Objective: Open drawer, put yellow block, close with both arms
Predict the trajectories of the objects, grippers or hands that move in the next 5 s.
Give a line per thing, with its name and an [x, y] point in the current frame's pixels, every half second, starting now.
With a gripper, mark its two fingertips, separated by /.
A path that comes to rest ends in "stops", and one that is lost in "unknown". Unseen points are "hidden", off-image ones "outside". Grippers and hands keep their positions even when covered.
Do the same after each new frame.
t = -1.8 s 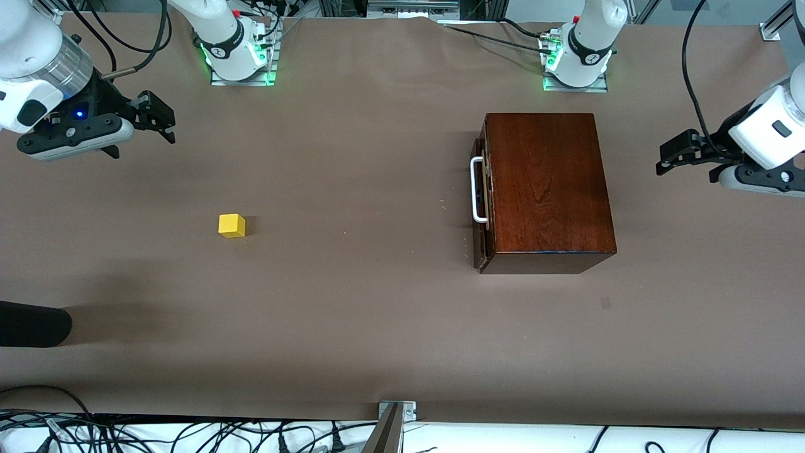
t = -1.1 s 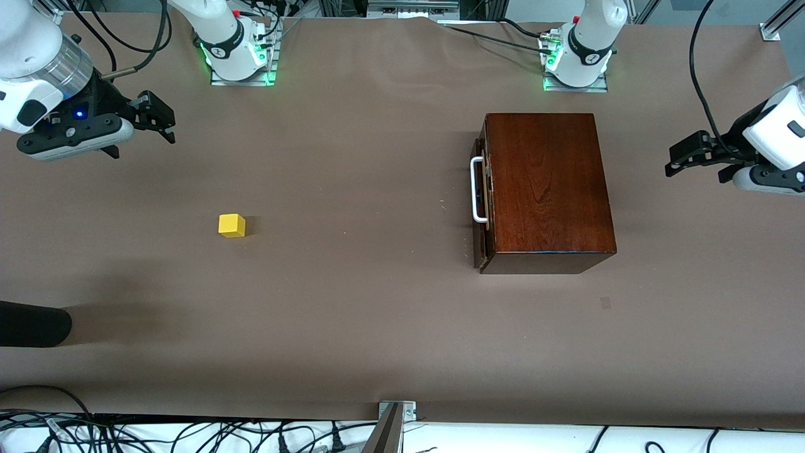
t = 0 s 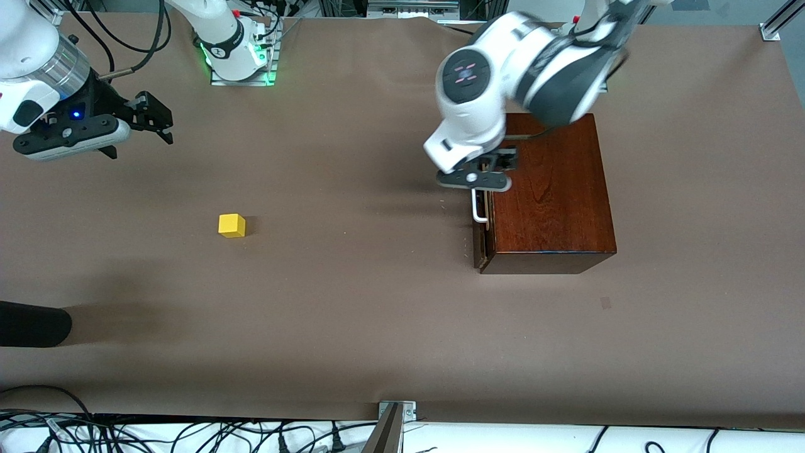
yellow block: [231, 225] [231, 225] [231, 225] [231, 225] [231, 225] [231, 226] [230, 227] [230, 232] [257, 229] [333, 203] [419, 171]
wooden drawer with white handle: [506, 191] [506, 191] [504, 191] [497, 191] [478, 191] [465, 191] stops
robot's left gripper: [463, 162]/[504, 166] [448, 183]/[484, 183] [449, 189]/[484, 189] [433, 191]/[467, 192] [403, 186]/[437, 189] [395, 187]/[429, 190] [419, 177]/[460, 174] [515, 180]/[565, 182] [635, 179]/[688, 185] [676, 178]/[727, 180] [677, 176]/[728, 178]
robot's right gripper: [116, 154]/[168, 141] [114, 158]/[166, 145] [123, 167]/[173, 155] [167, 202]/[209, 190] [197, 225]/[234, 215] [213, 230]/[246, 221] [210, 229]/[240, 223] [217, 232]/[236, 228] [227, 242]/[249, 235] [292, 228]/[311, 213] [413, 174]/[423, 154]

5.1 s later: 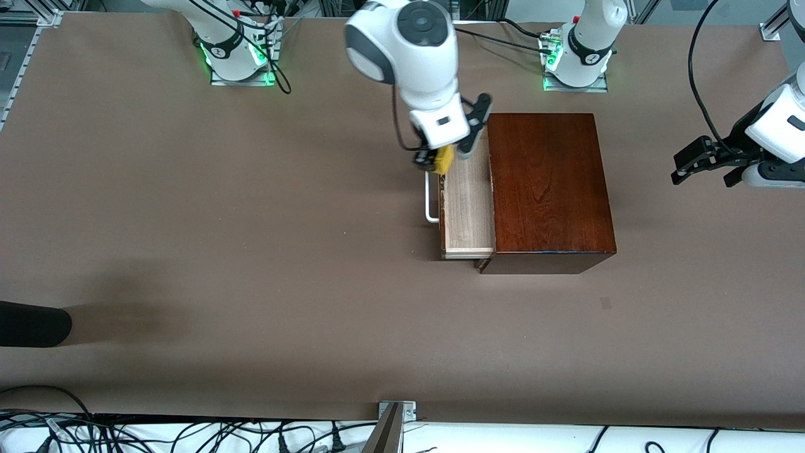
yellow block: [443, 160] [460, 160] [463, 168] [459, 174] [458, 175] [459, 174] [459, 174] [459, 174] [459, 174] [459, 174] hidden
wooden drawer with white handle: [465, 191] [465, 191] [465, 191] [465, 191] [465, 191] [465, 191] [465, 191] [465, 191] [465, 191] [465, 191] [496, 191]
robot's left gripper: [677, 176]/[728, 178] [690, 176]/[742, 177] [701, 177]/[752, 177] [681, 180]/[731, 184] [677, 179]/[728, 185] [678, 178]/[730, 186] [615, 165]/[657, 192] [488, 140]/[511, 176] [422, 156]/[432, 190] [422, 168]/[425, 200] [453, 166]/[458, 199]
robot's right gripper: [430, 169]/[439, 150] [464, 166]/[468, 148] [463, 178]/[463, 161] [459, 184]/[458, 167] [457, 188]/[456, 168] [456, 177]/[458, 145] [314, 218]/[345, 178] [151, 200]/[197, 168] [111, 176]/[160, 156] [103, 174]/[154, 158] [108, 181]/[158, 165]

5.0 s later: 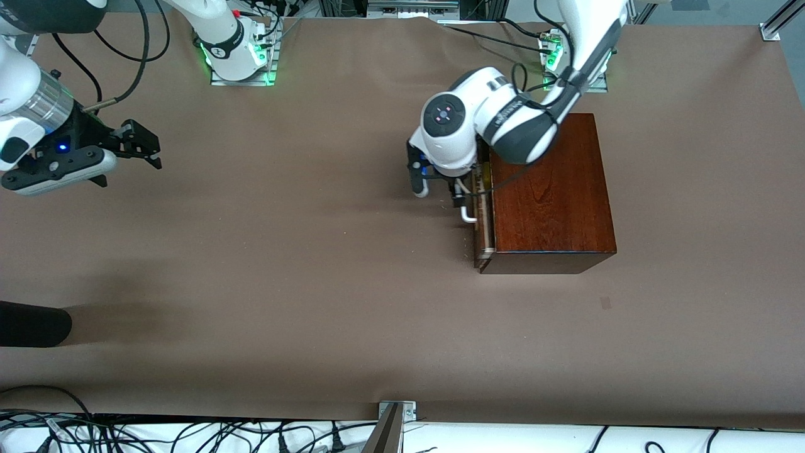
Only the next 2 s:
robot's left gripper: [457, 166]/[463, 199] [476, 163]/[485, 197] [508, 139]/[549, 161] [621, 175]/[671, 183] [653, 160]/[705, 162]
robot's right gripper: [106, 181]/[156, 166] [78, 185]/[133, 171] [81, 184]/[135, 172] stops

